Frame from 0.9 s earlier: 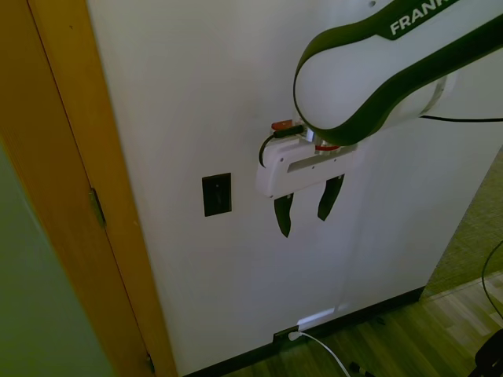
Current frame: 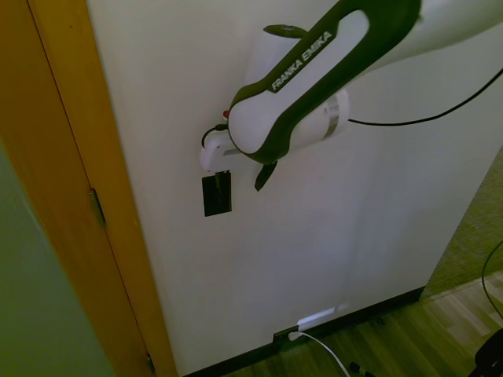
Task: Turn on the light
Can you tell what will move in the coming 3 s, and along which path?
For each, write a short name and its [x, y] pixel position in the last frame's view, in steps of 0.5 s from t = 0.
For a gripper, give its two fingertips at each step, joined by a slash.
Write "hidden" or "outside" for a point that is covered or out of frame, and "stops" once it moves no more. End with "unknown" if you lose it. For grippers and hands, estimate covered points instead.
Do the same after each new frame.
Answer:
white gripper with dark fingers: [222, 203]/[258, 191] [214, 208]/[247, 198] [209, 211]/[235, 204] [217, 204]/[222, 203] [218, 204]/[222, 203] [218, 198]/[222, 197] [220, 210]/[224, 209]

